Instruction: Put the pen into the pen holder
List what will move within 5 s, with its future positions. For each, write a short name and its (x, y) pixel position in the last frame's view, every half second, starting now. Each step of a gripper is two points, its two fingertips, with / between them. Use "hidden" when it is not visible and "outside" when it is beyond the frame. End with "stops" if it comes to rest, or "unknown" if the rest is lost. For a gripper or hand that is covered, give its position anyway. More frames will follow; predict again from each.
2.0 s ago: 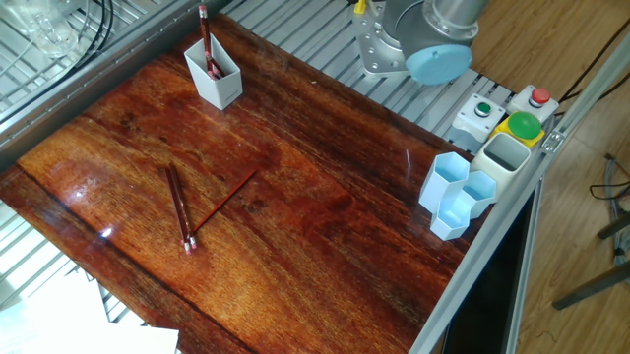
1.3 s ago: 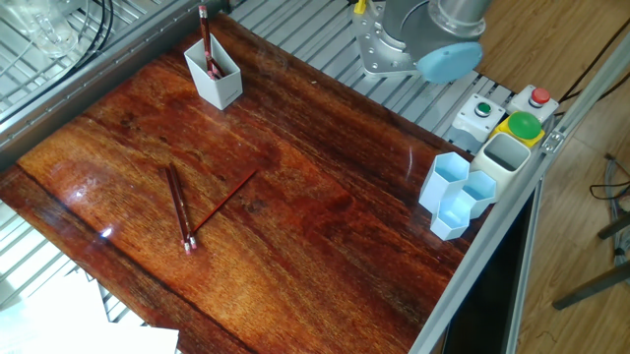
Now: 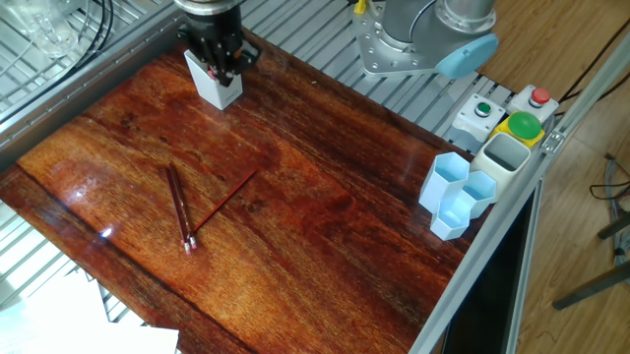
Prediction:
gripper: (227, 81)/(227, 80) (224, 88)/(224, 88) (216, 113)/(215, 113) (211, 111)/(211, 111) (214, 127)/(213, 127) (199, 173)/(198, 173) (192, 183)/(191, 183) (179, 190)/(178, 190) (165, 214)/(165, 214) (160, 203)/(159, 203) (153, 216)/(152, 216)

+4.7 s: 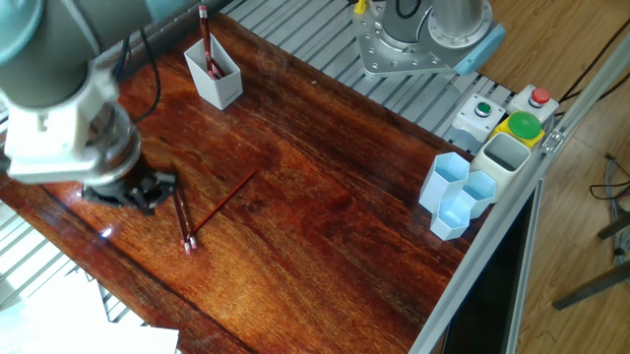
red pencil with eraser: (177, 210) (177, 210) (177, 210) (177, 210) (180, 212) (185, 212) (191, 212) stops
red pencil with eraser: (183, 206) (183, 206) (183, 206) (183, 206) (185, 206) (209, 205) (233, 204) (248, 199) (256, 190) (265, 182) (275, 173)
gripper: (152, 208)/(151, 209) (164, 216)/(163, 216) (179, 221)/(178, 221) (184, 223)/(183, 223) (192, 226)/(191, 226) (206, 222)/(205, 222) (211, 218)/(210, 218) (211, 213)/(211, 213) (207, 215)/(193, 215) (208, 224)/(182, 226) (215, 231)/(182, 235)

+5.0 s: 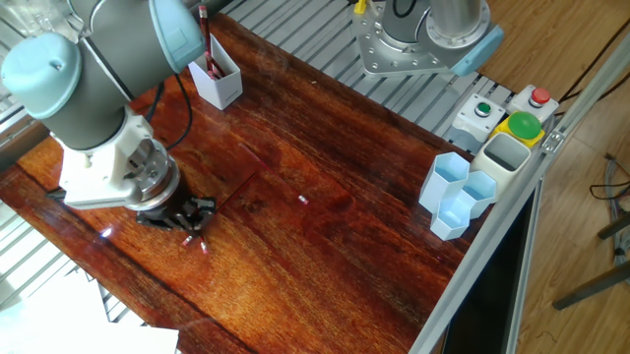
red pencil with eraser: (275, 173) (281, 168) stops
gripper: (213, 230)/(182, 233) (216, 234)/(179, 239) (208, 222)/(173, 226) (190, 187)/(155, 192) (184, 154)/(146, 161) (178, 152)/(142, 158) (176, 152)/(141, 157) (185, 163)/(149, 168) (197, 193)/(164, 196) (198, 213)/(170, 215) (197, 218)/(172, 220)

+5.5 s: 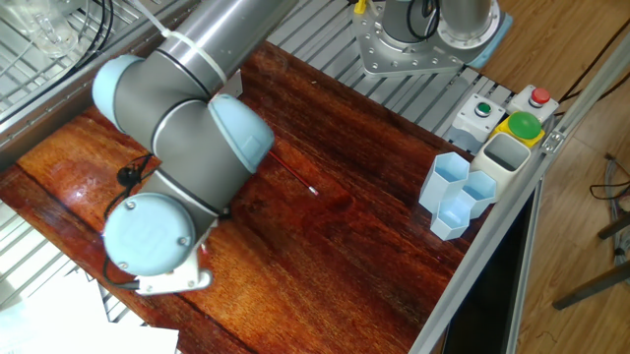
red pencil with eraser: (193, 211) (193, 211) (193, 211) (193, 211) (193, 211) (191, 202) (175, 173) (160, 144) (154, 138) (150, 103) (155, 69)
gripper: (205, 210)/(181, 212) (205, 207)/(181, 210) (206, 207)/(183, 211) (208, 208)/(186, 211) (199, 211)/(198, 211) (195, 202)/(194, 202) (175, 168)/(174, 168) (160, 132)/(160, 132) (153, 145)/(152, 145) (153, 110)/(153, 110) (161, 62)/(161, 62)

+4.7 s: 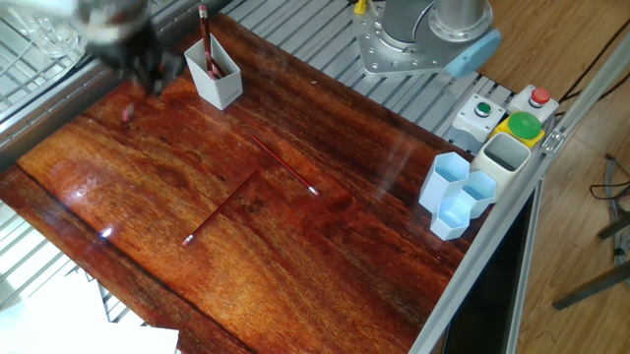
red pencil with eraser: (149, 88) (157, 60) (158, 46) (172, 34) (175, 36) (177, 44) (181, 53) (185, 56) (186, 48) (187, 40) (190, 36)
gripper: (157, 88)/(157, 87) (161, 57)/(161, 57) (164, 45)/(163, 45) (175, 35)/(174, 35) (178, 36)/(177, 36) (177, 47)/(177, 47) (183, 58)/(182, 58) (185, 60)/(185, 59) (187, 58)/(187, 57) (187, 46)/(186, 46) (191, 39)/(190, 38)

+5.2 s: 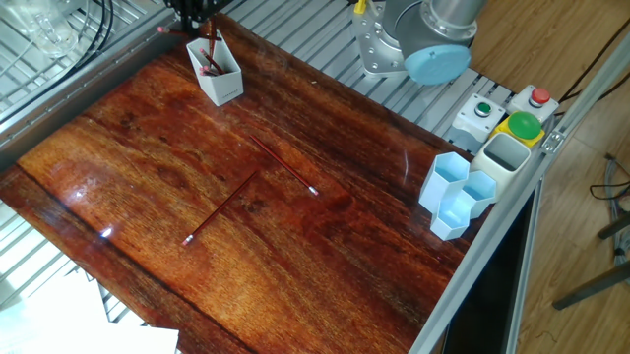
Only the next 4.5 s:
red pencil with eraser: (190, 35) (196, 29) (206, 28) (209, 32) (209, 38) (210, 43) (209, 45) (208, 47) (209, 50) (211, 53)
gripper: (192, 38)/(192, 38) (201, 31)/(201, 31) (214, 30)/(213, 30) (211, 36)/(211, 36) (211, 42)/(211, 42) (211, 47)/(211, 46) (210, 49)/(209, 48) (208, 50)/(208, 50) (211, 52)/(211, 52) (212, 55)/(212, 55)

